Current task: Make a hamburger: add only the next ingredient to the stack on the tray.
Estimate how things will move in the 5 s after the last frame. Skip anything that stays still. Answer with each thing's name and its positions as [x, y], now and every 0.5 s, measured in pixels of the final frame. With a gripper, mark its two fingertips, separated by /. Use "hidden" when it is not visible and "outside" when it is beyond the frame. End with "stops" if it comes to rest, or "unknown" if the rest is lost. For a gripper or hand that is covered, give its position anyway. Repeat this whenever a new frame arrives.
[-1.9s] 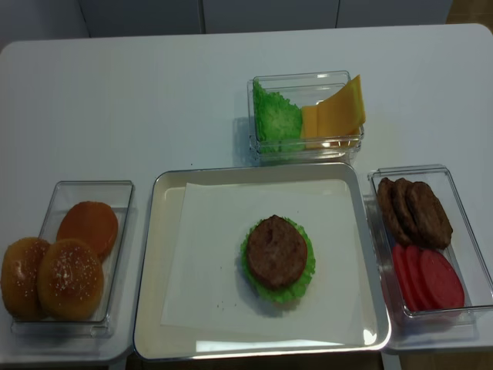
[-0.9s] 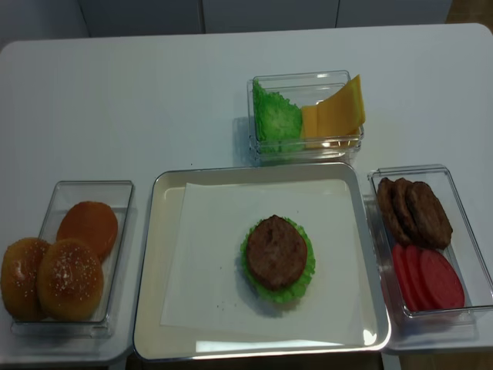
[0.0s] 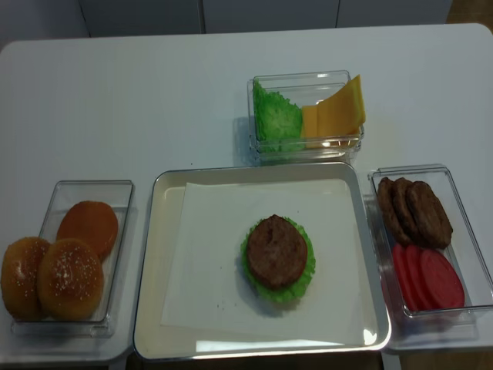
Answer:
yellow cheese slice: [340, 113] [340, 113] [340, 113] [340, 113] [340, 113] [340, 113] [340, 113] [341, 113] [343, 110] [349, 100] [356, 84]
black robot gripper: outside outside [435, 218]/[442, 222] [411, 158]/[420, 162] [369, 92]/[377, 93] [351, 78]/[362, 80] [348, 83]/[359, 84] [350, 85]/[357, 87] [353, 83]/[356, 84] [354, 70]/[358, 72] [359, 54]/[362, 56]

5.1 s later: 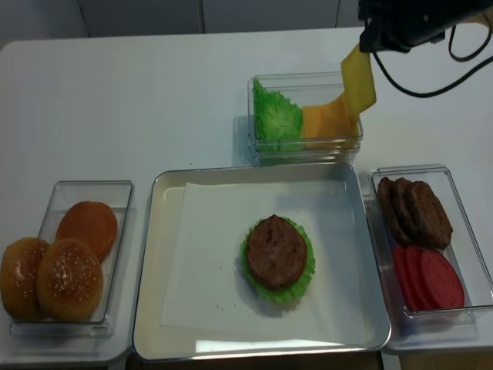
yellow cheese slice: [358, 80] [362, 77] [370, 85] [359, 122] [321, 170] [286, 215] [270, 240] [269, 249] [273, 252] [277, 253] [280, 254]
black robot gripper: [360, 50]/[364, 52] [364, 45]/[368, 46] [372, 50]/[376, 52] [360, 86]/[364, 88] [322, 135]/[325, 137] [284, 180]/[287, 183] [261, 209]/[264, 212] [258, 222]/[261, 225] [268, 224]/[271, 227] [272, 228]/[276, 231] [278, 228]/[285, 233]

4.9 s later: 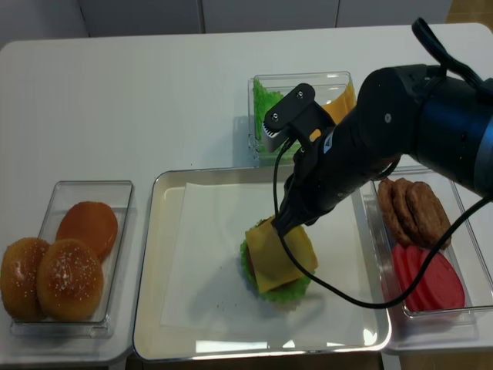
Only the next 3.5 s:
black robot gripper: [276, 230]/[280, 234] [290, 218]/[307, 227] [381, 190]/[404, 205] [479, 255]/[489, 268] outside outside outside outside

